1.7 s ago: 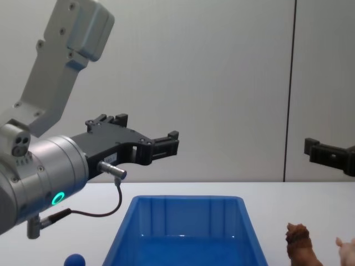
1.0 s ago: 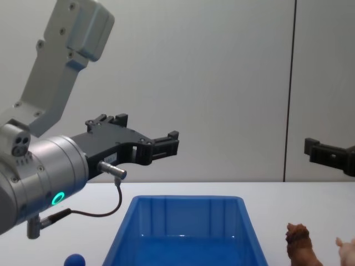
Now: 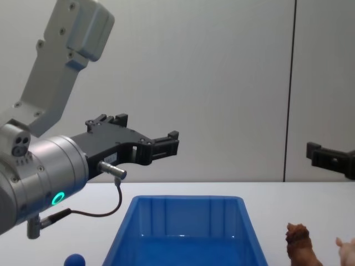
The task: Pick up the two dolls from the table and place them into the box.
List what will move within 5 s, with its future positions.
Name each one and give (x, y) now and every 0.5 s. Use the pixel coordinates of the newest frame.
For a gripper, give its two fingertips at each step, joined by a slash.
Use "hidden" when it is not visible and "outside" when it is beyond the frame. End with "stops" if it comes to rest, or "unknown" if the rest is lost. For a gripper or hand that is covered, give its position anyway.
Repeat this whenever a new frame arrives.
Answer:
pink pig figurine: (351, 257) (351, 257) (351, 257) (351, 257) (351, 255) (351, 240) (338, 208) (296, 186) (237, 217) hidden hidden
robot's right gripper: (309, 152)/outside (323, 186)/outside (329, 227)/outside (326, 261)/outside outside (354, 256)/outside (334, 217)/outside (286, 192)/(305, 187) (229, 186)/(246, 181) (183, 197)/(217, 186) (194, 202)/(238, 189)

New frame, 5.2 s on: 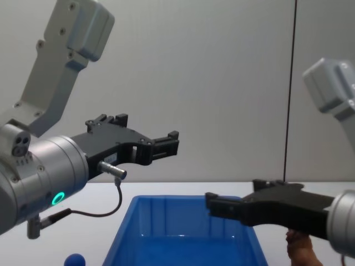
brown lion figurine: (303, 252) (303, 252) (303, 252) (303, 252) (303, 253) (302, 228) (277, 198) (235, 189) (191, 257) stops
robot's right gripper: (209, 201)/(254, 187) (255, 209)/(304, 196) (281, 235)/(332, 223) (286, 262)/(331, 251) outside (303, 255)/(318, 251) (281, 206)/(297, 203) (228, 194)/(243, 191) (193, 201)/(227, 195) (212, 194)/(257, 188) (249, 183)/(298, 178)

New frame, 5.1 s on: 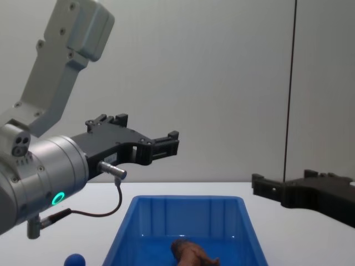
blue rounded toy: (74, 264) (74, 264) (74, 264) (74, 264) (74, 264) hidden (75, 264) (76, 264) (78, 254) (89, 203) (127, 162)
robot's left gripper: (125, 122)/(172, 139) (121, 125)/(168, 143) (88, 147)/(133, 165) (64, 178)/(107, 198) (52, 213)/(90, 236) (44, 236)/(80, 261) (55, 250)/outside (70, 260)/outside (74, 248)/(81, 253) (86, 187)/(90, 191) (127, 147)/(130, 149)
robot's right gripper: (254, 182)/(303, 177) (268, 179)/(319, 175) (272, 178)/(323, 174) stops

